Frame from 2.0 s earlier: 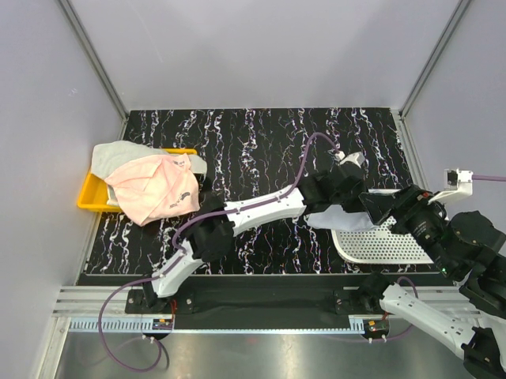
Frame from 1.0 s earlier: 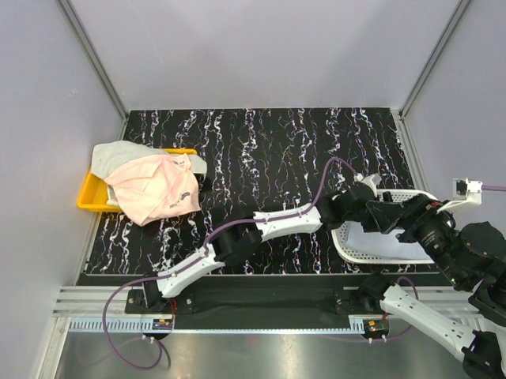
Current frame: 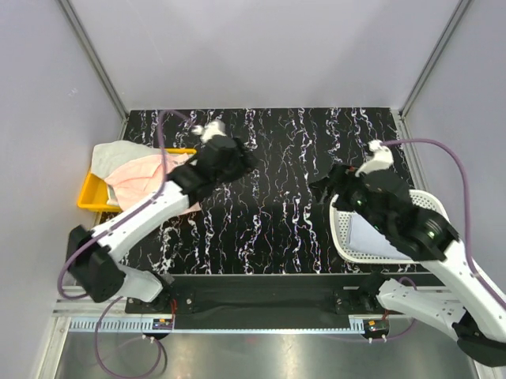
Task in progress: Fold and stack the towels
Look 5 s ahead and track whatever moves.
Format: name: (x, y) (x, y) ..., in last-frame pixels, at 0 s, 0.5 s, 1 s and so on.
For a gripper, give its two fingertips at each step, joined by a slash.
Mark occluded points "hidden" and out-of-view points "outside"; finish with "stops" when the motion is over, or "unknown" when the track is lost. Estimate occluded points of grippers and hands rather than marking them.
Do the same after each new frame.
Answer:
pink towel: (155, 187) (155, 187) (155, 187) (157, 186) (171, 182) (176, 182) (176, 182) (177, 182) (209, 176) (241, 187) (248, 193)
robot's left gripper: (241, 169)/(257, 161) (148, 185)/(162, 175) (144, 176)/(157, 170) (148, 169)/(148, 169) (175, 148)/(175, 148) (191, 153)/(191, 153) (188, 155)/(188, 155) (190, 156)/(190, 156) (201, 157)/(201, 157) (215, 159)/(215, 159) (233, 129)/(233, 129)
robot's right gripper: (309, 184)/(333, 187) (271, 189)/(293, 190) (269, 191)/(291, 192) (269, 191)/(291, 192) (255, 186)/(275, 184) (224, 179)/(240, 173) (212, 163)/(226, 156) (219, 157)/(219, 157) (248, 146)/(248, 146) (274, 150)/(274, 150) (288, 125)/(288, 125)

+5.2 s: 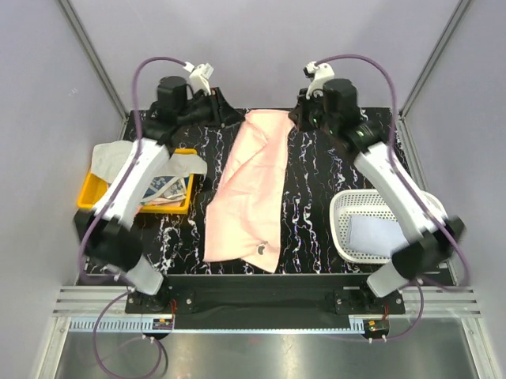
pink towel: (251, 196) (263, 192) (263, 192) (263, 192) (265, 200) (266, 207) stops
robot's left gripper: (240, 118)/(243, 117) (220, 135)/(238, 128) (238, 162)/(247, 161) (219, 221)/(230, 220) (230, 237)/(232, 236) (226, 245)/(240, 244) (243, 155)/(259, 157) (241, 154)/(253, 157) (248, 155)/(259, 158) (252, 160)/(260, 161) (253, 159)/(262, 161)
robot's right gripper: (291, 114)/(291, 114) (290, 120)/(302, 121) (288, 162)/(299, 164) (275, 223)/(289, 224) (290, 243)/(293, 243) (294, 240)/(301, 240) (292, 163)/(295, 163) (287, 161)/(289, 161) (288, 158)/(289, 159) (289, 158)/(291, 159) (289, 164)/(291, 165)

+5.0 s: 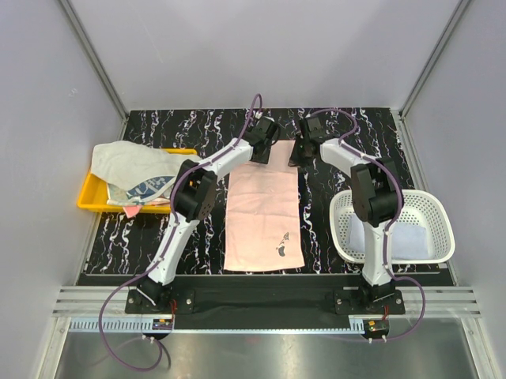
robot's left gripper: (253, 159)/(262, 160) (256, 159)/(261, 160) (253, 156)/(256, 156) (252, 151)/(252, 151) (252, 148)/(252, 148) (254, 146)/(254, 146) (253, 145)/(253, 145) (252, 144)/(252, 144) (243, 137)/(243, 137) (233, 140)/(233, 140) (234, 177)/(234, 177)
robot's right gripper: (289, 164)/(291, 164) (290, 169)/(290, 169) (290, 168)/(291, 168) (290, 160)/(296, 163) (296, 142)/(304, 145) (295, 141)/(304, 143) (294, 141)/(301, 142) (295, 142)/(296, 142) (298, 140)/(298, 140) (299, 130)/(299, 130) (299, 180)/(299, 180)

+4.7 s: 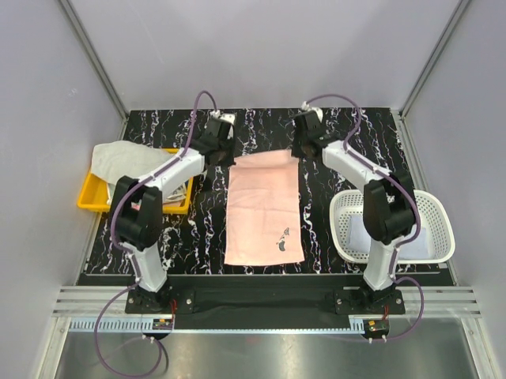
pink towel: (264, 208) (264, 218) (264, 225) (264, 227) stops
robot's left gripper: (232, 161)/(232, 161) (233, 187)/(233, 187) (231, 207)/(231, 207) (231, 217)/(231, 217) (230, 228)/(230, 228) (228, 237)/(228, 237) (230, 247)/(230, 247) (230, 254)/(230, 254) (222, 250)/(235, 253) (216, 205)/(231, 206) (218, 197)/(231, 198)
robot's right gripper: (297, 151)/(297, 151) (299, 187)/(299, 187) (303, 203)/(303, 203) (304, 218)/(304, 218) (304, 227)/(304, 227) (303, 234)/(303, 234) (304, 242)/(304, 242) (303, 252)/(303, 252) (298, 247)/(307, 248) (294, 206)/(302, 207) (297, 198)/(304, 199)

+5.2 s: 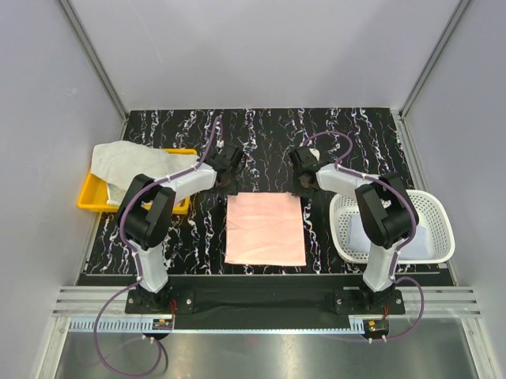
pink towel: (265, 229) (266, 225) (263, 218) (263, 211) (262, 215) (262, 216) (262, 209) (263, 206) (263, 208) stops
robot's left gripper: (219, 192)/(232, 193) (226, 192)/(234, 192) (233, 182)/(233, 182) (233, 169)/(233, 169) (226, 190)/(226, 190) (227, 206)/(227, 206) (233, 173)/(233, 173) (224, 175)/(234, 174) (233, 176)/(235, 176) (237, 195)/(238, 195) (238, 194)/(240, 193)
robot's right gripper: (296, 195)/(304, 196) (297, 190)/(300, 191) (298, 186)/(298, 186) (299, 174)/(299, 174) (297, 197)/(297, 197) (300, 209)/(300, 209) (300, 187)/(300, 187) (299, 177)/(299, 177) (300, 177)/(300, 177) (301, 171)/(301, 171) (289, 198)/(289, 198)

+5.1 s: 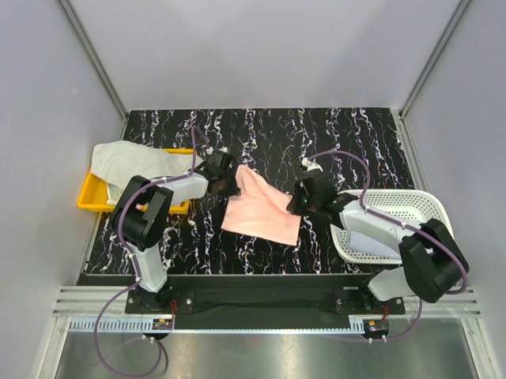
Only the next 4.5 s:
robot's left gripper: (239, 193)/(240, 193) (238, 193)/(239, 192) (225, 190)/(233, 188) (228, 170)/(248, 167) (236, 175)/(249, 175) (232, 187)/(238, 187) (224, 203)/(230, 203) (218, 213)/(229, 213) (219, 219)/(232, 218) (224, 209)/(230, 209)
robot's right gripper: (288, 207)/(288, 207) (291, 227)/(291, 227) (292, 227)/(292, 227) (291, 228)/(291, 228) (291, 228)/(291, 228) (291, 228)/(291, 228) (291, 226)/(292, 226) (291, 222)/(297, 223) (290, 226)/(297, 227) (286, 224)/(287, 224)

